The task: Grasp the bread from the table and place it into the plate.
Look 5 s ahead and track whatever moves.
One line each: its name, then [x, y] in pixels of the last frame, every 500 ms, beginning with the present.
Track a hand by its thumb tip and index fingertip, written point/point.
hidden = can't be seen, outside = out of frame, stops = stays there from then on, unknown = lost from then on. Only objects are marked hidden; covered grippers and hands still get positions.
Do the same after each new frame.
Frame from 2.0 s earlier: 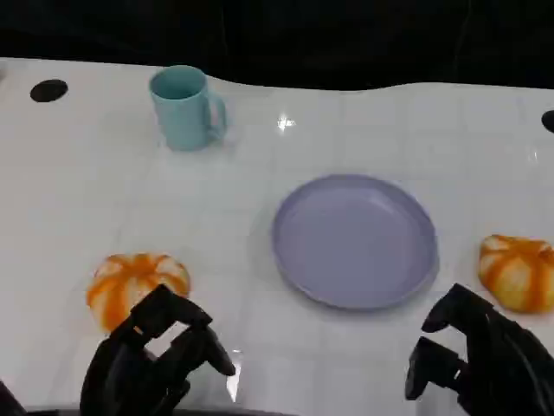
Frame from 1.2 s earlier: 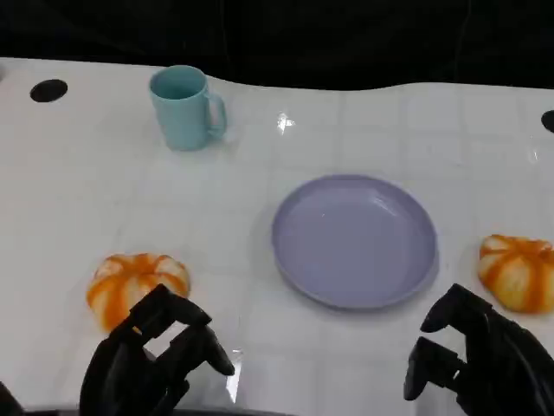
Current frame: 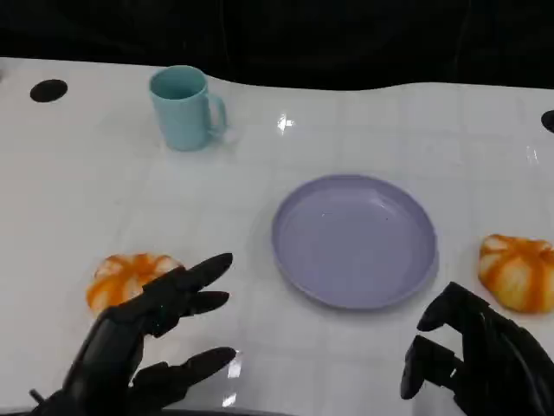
left robot hand: [233, 353]/[230, 257] [231, 364]/[224, 250] [212, 355]/[208, 240] [193, 345]/[192, 230] [178, 336]/[181, 224] [164, 331]/[172, 226] [153, 331]/[164, 233] [145, 329]/[159, 243] [139, 324]/[157, 253] [137, 317]/[158, 258] [137, 310]/[160, 259]

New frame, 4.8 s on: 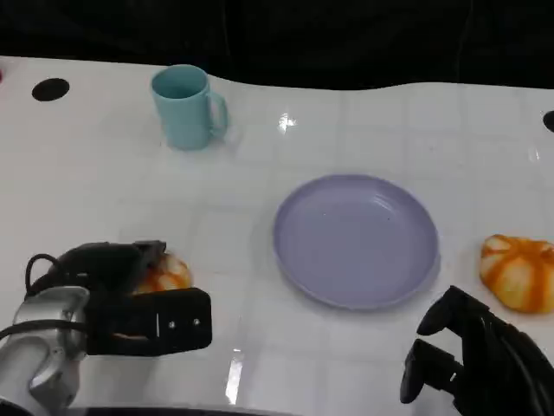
orange striped bread bun: [141, 290] [140, 285] [140, 280] [141, 261] [158, 238] [174, 224] [198, 217] [222, 214] [247, 218] [271, 213] [294, 207]
left robot hand: [138, 312]/[160, 259] [136, 308]/[159, 258] [134, 303]/[157, 258] [136, 290]/[156, 247] [153, 271]/[175, 227] [167, 258]/[190, 212] [189, 252]/[214, 205] [211, 250]/[238, 202] [235, 252]/[262, 205] [259, 247]/[287, 200] [283, 242]/[310, 194]

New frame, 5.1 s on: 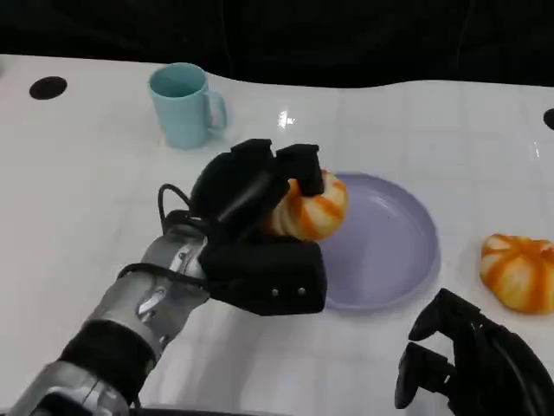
orange striped bread bun: [299, 206] [318, 212] [337, 218] [346, 229] [339, 246] [335, 256] stops
left robot hand: [287, 241]/[314, 192] [306, 243]/[335, 198] [325, 246]/[356, 203] [339, 247]/[370, 198] [346, 247]/[374, 178] [349, 245]/[376, 161] [346, 246]/[371, 161] [345, 256]/[363, 176] [340, 261]/[355, 196] [329, 270]/[344, 210] [313, 286]/[328, 234]

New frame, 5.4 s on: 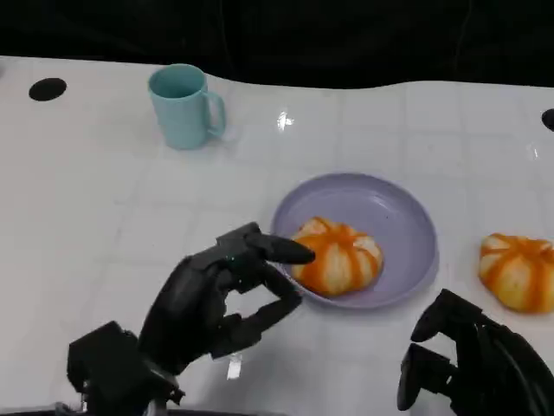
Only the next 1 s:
left robot hand: [299, 299]/[313, 257] [264, 314]/[277, 290] [256, 353]/[248, 311]

